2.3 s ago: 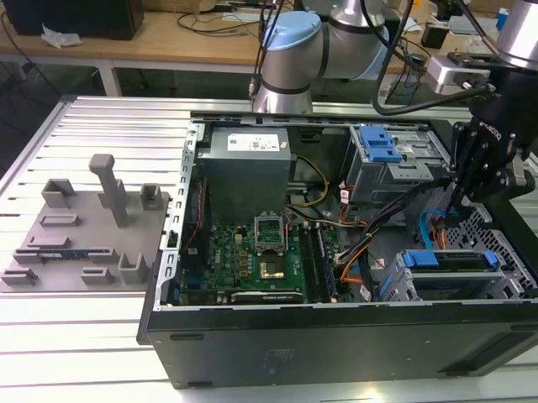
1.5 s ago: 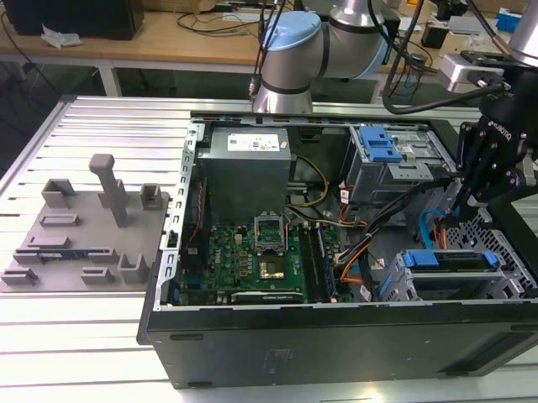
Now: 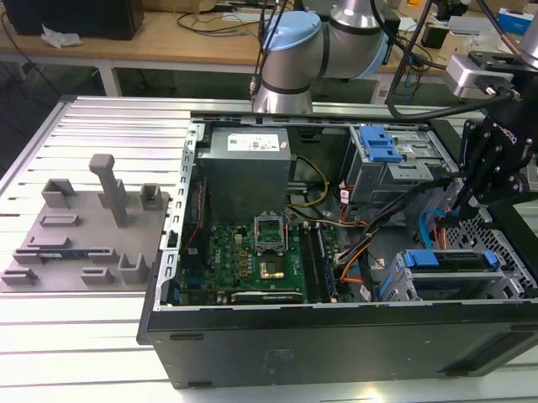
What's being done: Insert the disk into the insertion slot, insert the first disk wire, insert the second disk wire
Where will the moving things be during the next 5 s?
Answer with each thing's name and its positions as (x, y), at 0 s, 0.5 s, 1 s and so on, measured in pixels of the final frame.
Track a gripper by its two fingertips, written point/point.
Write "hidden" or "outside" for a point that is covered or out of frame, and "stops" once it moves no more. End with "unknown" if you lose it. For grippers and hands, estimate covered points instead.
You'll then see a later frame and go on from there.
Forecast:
gripper: (465, 208)/(467, 211) (465, 207)/(467, 211) (465, 208)/(467, 211) (465, 208)/(467, 212) (466, 208)/(468, 212) (466, 210)/(468, 214) (467, 210)/(469, 214) (468, 211)/(470, 215) (468, 211)/(471, 215) (470, 215)/(473, 218) (476, 224)/(478, 228)

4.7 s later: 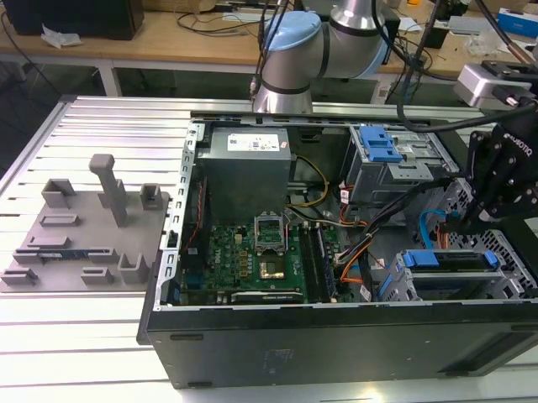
gripper: (473, 219)/(475, 223) (476, 225)/(479, 229) (477, 226)/(479, 230) (477, 227)/(480, 231) (479, 230)/(482, 234) (481, 232)/(483, 237) (481, 234)/(483, 238) stops

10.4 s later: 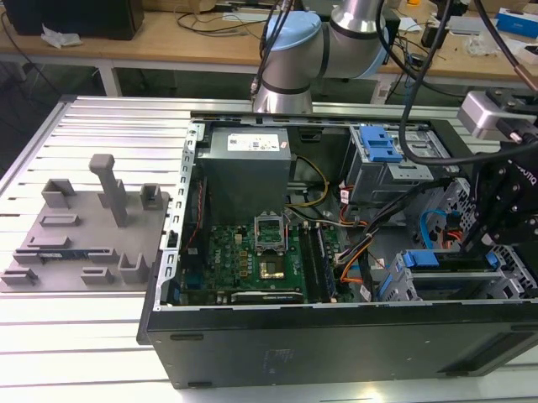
gripper: (477, 242)/(480, 247) (477, 243)/(479, 248) (476, 244)/(478, 249) (476, 248)/(479, 252) (474, 243)/(482, 256) (483, 230)/(492, 244) (485, 228)/(494, 241) (485, 228)/(494, 241) (485, 228)/(494, 241) (483, 224)/(492, 237) (480, 215)/(490, 226)

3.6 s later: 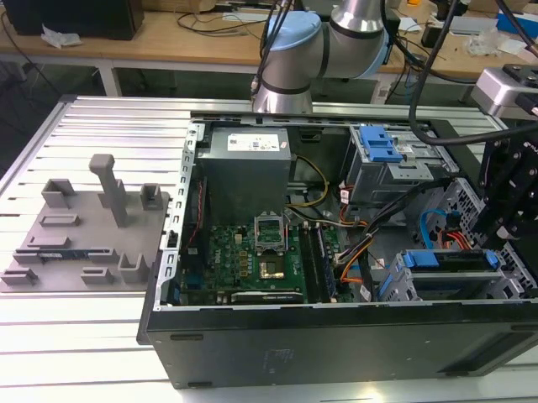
gripper: (485, 228)/(494, 241) (485, 228)/(494, 241) (482, 221)/(490, 234) (480, 214)/(490, 225) (473, 207)/(483, 216) (466, 206)/(476, 215) (457, 205)/(467, 213) stops

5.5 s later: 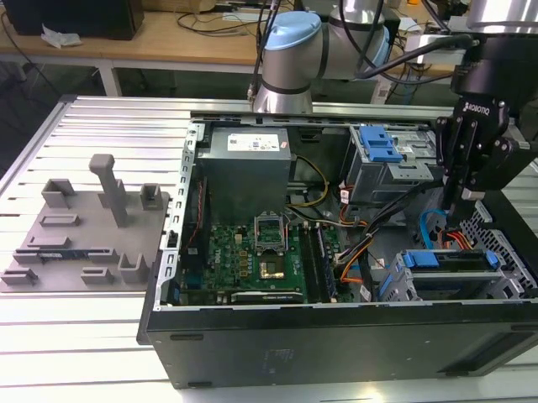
gripper: (454, 206)/(463, 214) (452, 208)/(462, 216) (451, 209)/(461, 217) (451, 209)/(461, 217) (451, 209)/(460, 217) (451, 210)/(460, 217) (454, 212)/(457, 215) (454, 212)/(457, 215) (455, 217)/(458, 220) (451, 216)/(454, 219) (449, 216)/(451, 219)

